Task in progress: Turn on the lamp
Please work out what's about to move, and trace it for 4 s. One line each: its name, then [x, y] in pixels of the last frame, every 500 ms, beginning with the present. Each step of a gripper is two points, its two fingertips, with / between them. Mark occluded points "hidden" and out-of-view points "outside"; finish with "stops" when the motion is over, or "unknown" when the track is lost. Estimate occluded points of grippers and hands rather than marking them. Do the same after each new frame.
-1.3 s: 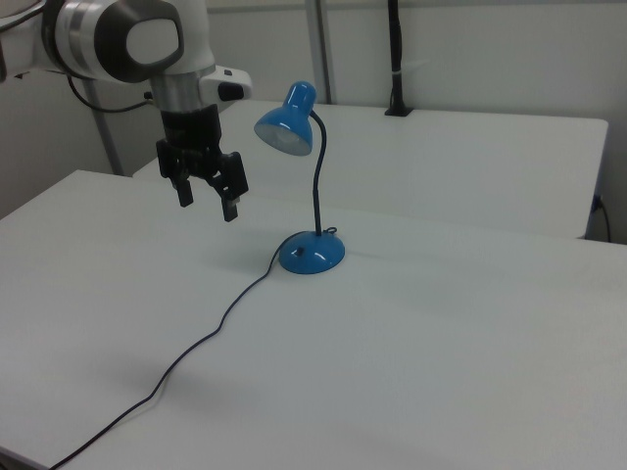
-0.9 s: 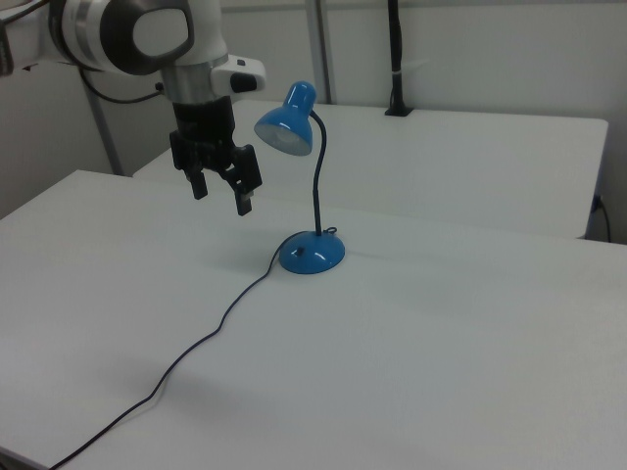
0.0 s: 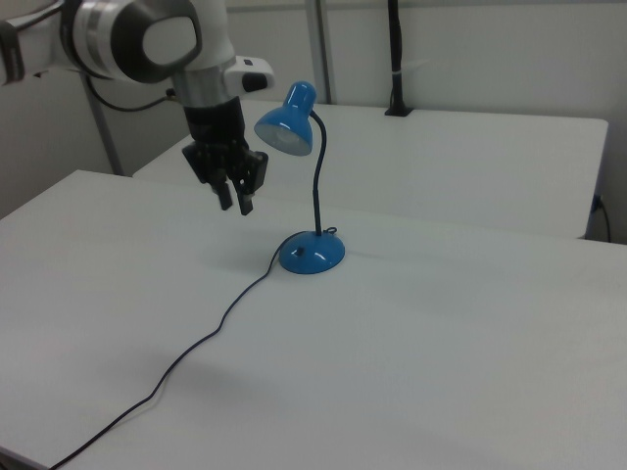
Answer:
gripper: [248, 212]/[228, 207] [283, 223]/[283, 223] [298, 235]/[298, 235] [305, 240]/[305, 240] [307, 249]/[306, 249] [303, 247]/[303, 247] [301, 241]/[300, 240] [272, 240]/[272, 239] [248, 230]/[229, 222]

